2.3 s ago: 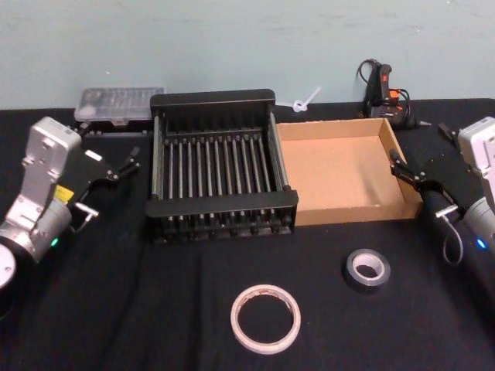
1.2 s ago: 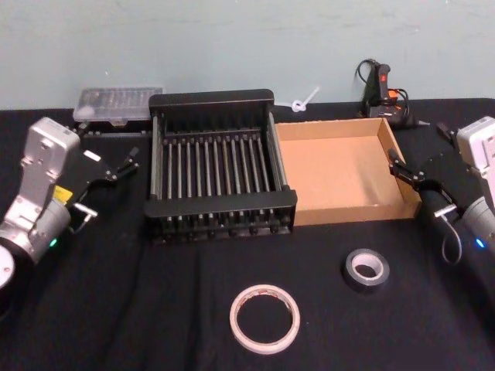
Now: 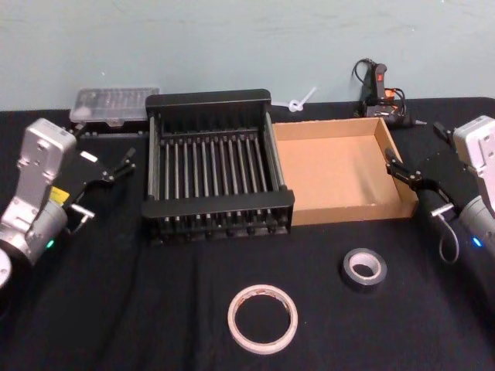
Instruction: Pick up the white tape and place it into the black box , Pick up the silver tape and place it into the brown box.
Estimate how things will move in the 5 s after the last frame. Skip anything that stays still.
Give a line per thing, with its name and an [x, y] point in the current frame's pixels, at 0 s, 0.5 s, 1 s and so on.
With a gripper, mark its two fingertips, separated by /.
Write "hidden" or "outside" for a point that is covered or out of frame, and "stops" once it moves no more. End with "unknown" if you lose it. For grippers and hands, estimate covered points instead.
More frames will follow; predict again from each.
robot's right gripper: [393, 149]/[438, 127] [388, 150]/[433, 128] [378, 165]/[422, 145] [372, 199]/[416, 180] [371, 243]/[414, 223] [372, 264]/[414, 246] [369, 262]/[409, 244] [364, 258]/[404, 240] [361, 258]/[400, 241] [362, 258]/[398, 241] [371, 253]/[389, 245]

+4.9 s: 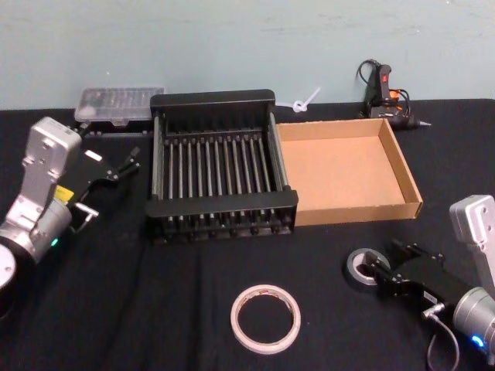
silver tape roll: [366, 271] [369, 266] [367, 258] [367, 224] [367, 179] [356, 145] [345, 144] [338, 151] [341, 162] [346, 162] [346, 162]
robot's right gripper: [369, 254]/[391, 244] [379, 251]/[385, 248] [378, 245]/[385, 242] [378, 208]/[385, 205] [379, 162]/[385, 159] [368, 129]/[374, 125] [356, 125]/[362, 123] [349, 132]/[355, 130] [344, 132]/[359, 126] [336, 136]/[368, 122] [334, 137]/[370, 121]

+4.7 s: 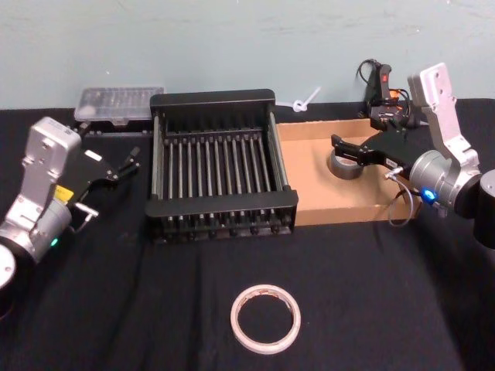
robot's right gripper: [334, 137]/[370, 121] [334, 137]/[370, 121] [334, 154]/[370, 136] [332, 194]/[367, 169] [315, 245]/[343, 212] [279, 276]/[301, 236] [259, 284]/[277, 243] [255, 295]/[271, 253] [255, 305]/[270, 262] stops

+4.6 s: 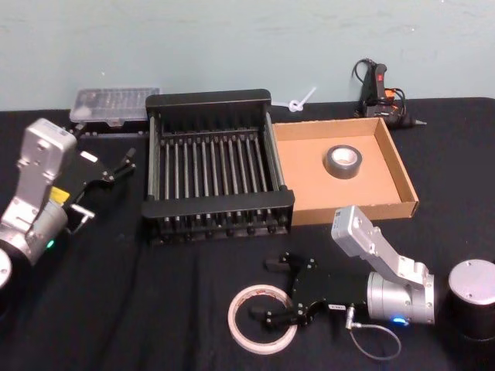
white tape roll: [265, 319] [265, 319] [265, 319] [265, 319] [264, 320] [265, 317] [269, 295] [272, 247] [269, 188] [257, 159] [242, 152]
robot's right gripper: [254, 308]/[269, 265] [254, 308]/[269, 266] [254, 305]/[267, 268] [257, 296]/[264, 277] [263, 289]/[264, 284] [263, 287]/[264, 282] [268, 266]/[269, 261] [271, 217]/[273, 211] [274, 155]/[277, 150] [265, 115]/[268, 111] [243, 111]/[246, 108]

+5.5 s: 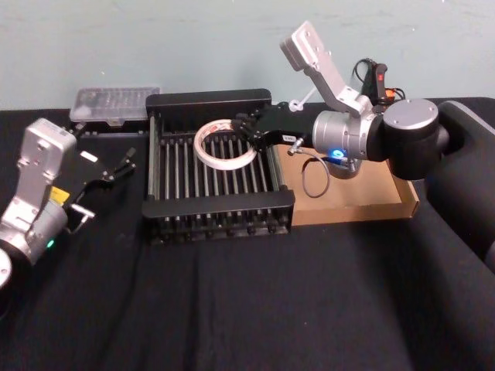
white tape roll: [226, 145] [227, 145] [229, 164] [230, 179] stops
robot's right gripper: [237, 122]/[241, 119] [238, 123]/[242, 119] [230, 128]/[245, 114] [224, 134]/[251, 108] [226, 132]/[253, 106] [256, 107]/[288, 81] [305, 113]/[344, 89] [332, 146]/[372, 126] [336, 166]/[376, 148] stops

